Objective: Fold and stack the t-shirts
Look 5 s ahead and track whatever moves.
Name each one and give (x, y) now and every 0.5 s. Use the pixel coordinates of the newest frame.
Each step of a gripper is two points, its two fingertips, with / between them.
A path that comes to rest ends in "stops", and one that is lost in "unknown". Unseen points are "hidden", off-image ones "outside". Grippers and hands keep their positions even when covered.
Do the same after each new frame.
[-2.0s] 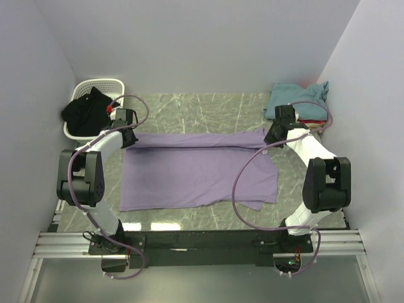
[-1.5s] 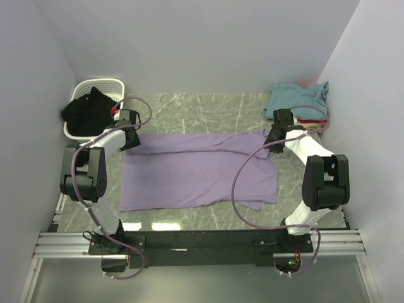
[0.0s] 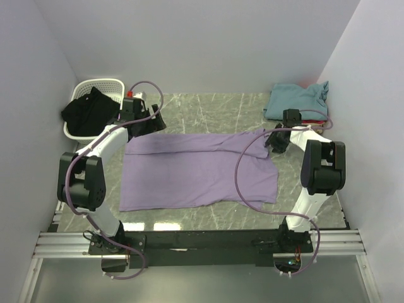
robot's left gripper: (148, 131)/(165, 126) (149, 132)/(166, 127) (149, 133)/(166, 128) (154, 134)/(170, 129) (156, 135)/(172, 131) (159, 136)/(175, 132) stops
robot's right gripper: (266, 146)/(273, 150) (264, 143)/(267, 145) (263, 145)/(263, 145) (261, 161)/(261, 161) (250, 181)/(253, 182) (245, 141)/(252, 145) (240, 129)/(246, 131) (235, 140)/(241, 143) (235, 152)/(241, 154) (236, 154)/(242, 156) (232, 172)/(238, 174)

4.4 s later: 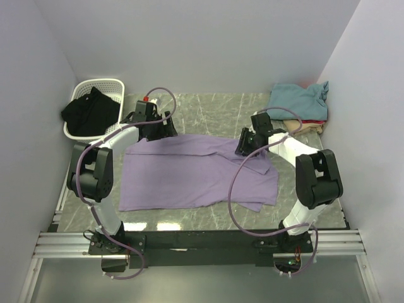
robot's right gripper: (236, 152)/(242, 154) (233, 170)/(240, 172) (237, 165)/(246, 167) (238, 163)/(245, 165) (235, 160)/(235, 160) (230, 164)/(230, 164) (224, 177)/(237, 180) (242, 151)/(251, 154) (243, 159)/(251, 162) (246, 170)/(254, 172) (243, 187)/(251, 189)

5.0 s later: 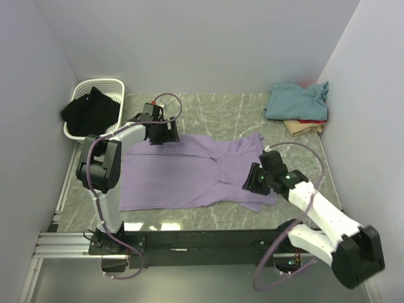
purple t-shirt: (198, 171) (198, 171) (198, 171) (196, 163) (196, 157) (197, 153) stops
robot's left gripper: (164, 143)/(179, 141) (162, 142)/(178, 139) (155, 145)/(171, 142) (151, 136)/(166, 131) (153, 128)/(168, 123) (160, 133)/(177, 129) (150, 159)/(167, 154) (150, 162)/(167, 157) stops
robot's right gripper: (243, 187)/(251, 189) (247, 156)/(254, 159) (246, 142)/(252, 144) (254, 131)/(258, 134) (250, 120)/(256, 123) (258, 124)/(265, 128) (257, 176)/(263, 180) (249, 194)/(255, 198) (250, 192)/(256, 197) (250, 189)/(251, 189) (251, 188)/(251, 188)

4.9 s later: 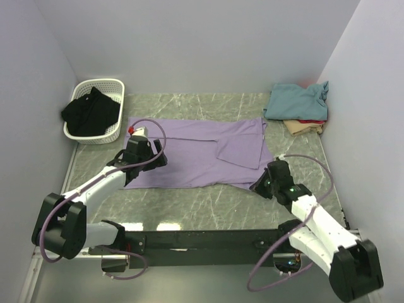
robot's left gripper: (148, 164)/(166, 159) (148, 164)/(166, 159) (146, 165)/(165, 160) (136, 175)/(153, 166) (123, 184)/(141, 171) (121, 188)/(137, 173) (116, 191)/(129, 174) (123, 187)/(127, 182) (125, 184)/(125, 184) (124, 178)/(124, 178) (123, 174)/(123, 174)
robot's right gripper: (251, 188)/(251, 188) (254, 197)/(254, 197) (255, 201)/(255, 201) (253, 196)/(253, 196) (247, 190)/(247, 190) (246, 188)/(246, 188) (247, 188)/(247, 188) (247, 188)/(247, 188) (249, 183)/(249, 183) (255, 174)/(255, 174) (260, 170)/(260, 170)

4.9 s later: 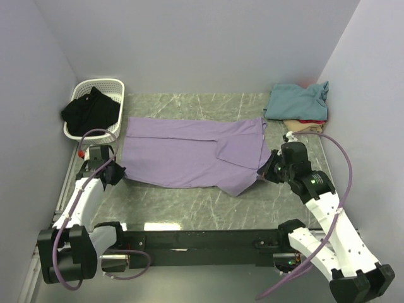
purple t-shirt: (198, 153) (198, 150) (198, 146) stops
robot's left gripper: (123, 174)/(123, 174) (122, 169)/(122, 169) (124, 159)/(124, 159) (127, 154)/(127, 154) (127, 148)/(127, 148) (124, 148)/(139, 135) (134, 145)/(150, 135) (136, 145)/(153, 136) (136, 146)/(153, 136) (136, 148)/(153, 138) (137, 149)/(154, 139)
robot's right gripper: (259, 171)/(259, 171) (266, 164)/(266, 164) (269, 152)/(269, 152) (266, 147)/(266, 147) (264, 141)/(264, 141) (256, 135)/(265, 139) (239, 149)/(247, 154) (232, 153)/(240, 157) (230, 158)/(238, 162) (234, 161)/(234, 161) (229, 142)/(235, 145)

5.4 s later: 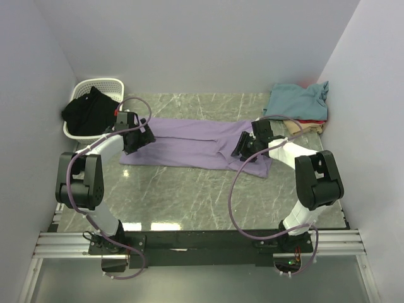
purple t-shirt: (198, 144) (198, 144) (198, 144) (198, 144) (198, 144) (198, 144) (198, 144) (198, 144) (198, 144) (201, 148) (203, 154)
robot's left gripper: (137, 149)/(154, 140) (137, 150)/(155, 140) (137, 150)/(155, 141) (138, 151)/(155, 142) (138, 150)/(155, 141) (139, 151)/(156, 142) (142, 150)/(159, 141) (152, 135)/(168, 127) (152, 139)/(168, 132) (158, 157)/(175, 151) (172, 180)/(191, 175)
robot's right gripper: (232, 155)/(240, 159) (232, 156)/(239, 160) (231, 156)/(238, 160) (234, 158)/(234, 158) (233, 151)/(233, 151) (228, 136)/(231, 138) (232, 130)/(243, 134) (237, 144)/(248, 148) (231, 138)/(245, 146) (228, 129)/(243, 137) (220, 117)/(234, 125)

